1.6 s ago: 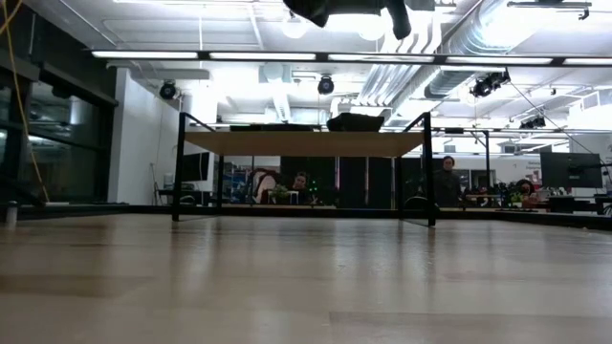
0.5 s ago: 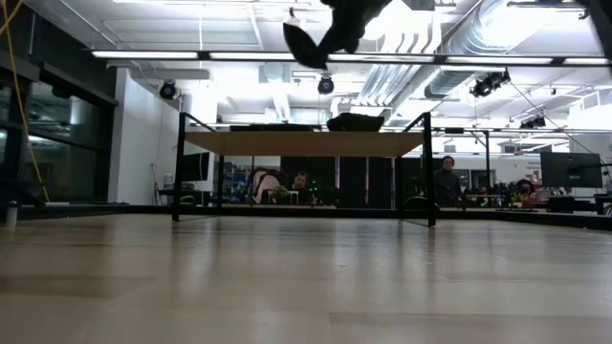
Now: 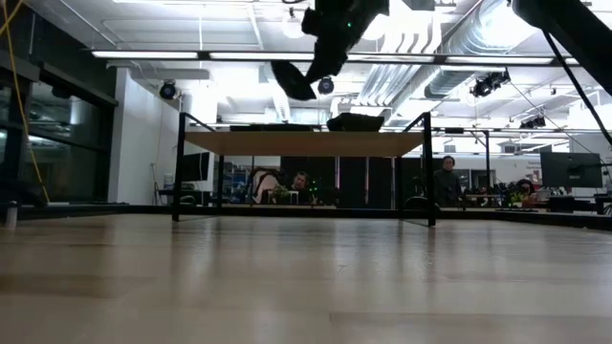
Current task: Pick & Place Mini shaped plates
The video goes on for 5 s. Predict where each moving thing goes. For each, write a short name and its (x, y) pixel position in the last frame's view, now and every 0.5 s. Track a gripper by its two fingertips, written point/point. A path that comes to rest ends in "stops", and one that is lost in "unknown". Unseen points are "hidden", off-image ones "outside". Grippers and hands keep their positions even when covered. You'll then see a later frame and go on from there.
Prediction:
dark oval mini plate: (292, 79) (273, 48) (253, 16) (257, 3) (266, 0) hidden hidden hidden hidden hidden hidden
robot's right gripper: (304, 82)/(304, 82) (307, 90)/(307, 90) (278, 38)/(278, 38) outside outside outside outside outside outside outside outside

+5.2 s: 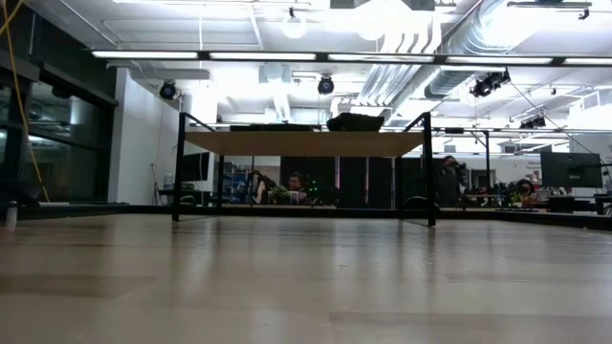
dark oval mini plate: hidden hidden hidden hidden hidden hidden hidden hidden (273, 48) (281, 74) (288, 86)
robot's right gripper: outside outside outside outside outside outside outside outside (280, 46)/(280, 46) (301, 76)/(301, 76) (309, 85)/(309, 85)

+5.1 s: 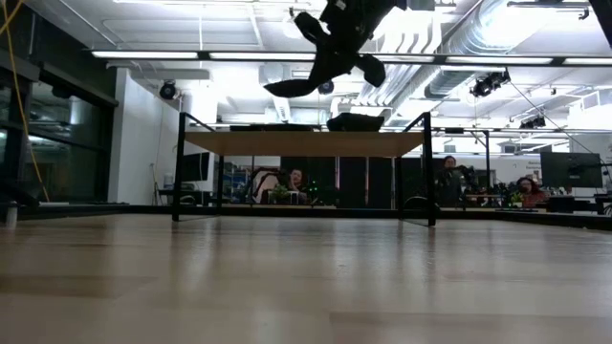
dark oval mini plate: (290, 88) (289, 101) (288, 115) (287, 125) (288, 123) (289, 120) (286, 126) stops
robot's left gripper: outside outside outside outside outside outside outside outside (206, 4)/outside (164, 26)/outside (81, 37)/outside
robot's right gripper: (309, 87)/(309, 87) (306, 106)/(306, 106) (305, 114)/(305, 114) (308, 125)/(308, 125) (306, 121)/(304, 120) (308, 111)/(303, 106) (315, 91)/(309, 86) (319, 41)/(321, 46) (352, 44)/(353, 47) (390, 23)/(390, 23) outside

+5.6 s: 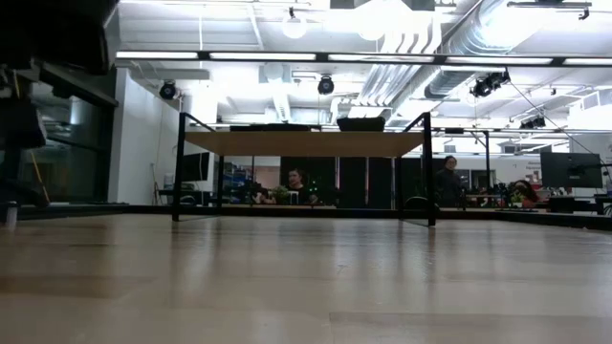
dark angular mini plate: hidden hidden hidden hidden hidden hidden hidden hidden (46, 126) (189, 63) (242, 55)
robot's left gripper: outside outside outside outside outside outside outside outside outside (172, 53)/(172, 53) (223, 48)/(223, 48)

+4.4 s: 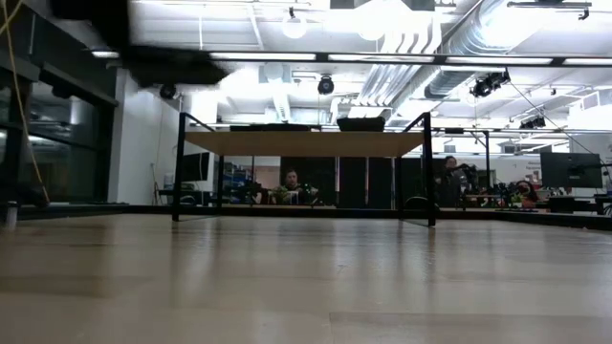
dark angular mini plate: (176, 66) (243, 52) (238, 71) (248, 105) (248, 114) (247, 120) (245, 124) stops
robot's left gripper: (113, 70)/(113, 70) (225, 50)/(225, 50) (222, 67)/(222, 67) (233, 101)/(233, 101) (236, 114)/(236, 114) (234, 115)/(234, 115) (234, 122)/(234, 122) (230, 123)/(238, 119) (236, 96)/(245, 90) (238, 49)/(245, 39) (192, 37)/(193, 21)

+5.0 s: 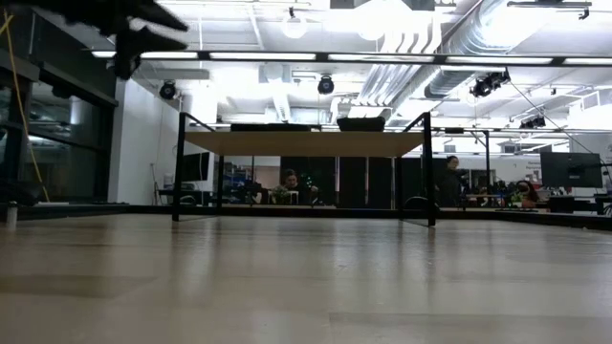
robot's left gripper: (192, 37)/(193, 21) (154, 79)/(153, 63) (163, 93)/(160, 78) (164, 98)/(162, 84) stops
robot's right gripper: outside (483, 11)/(483, 11) (453, 46)/(453, 46) (435, 70)/(435, 70) (474, 65)/(474, 65) (478, 37)/(478, 37) (482, 10)/(481, 10) (474, 46)/(474, 46) (473, 108)/(473, 108) stops

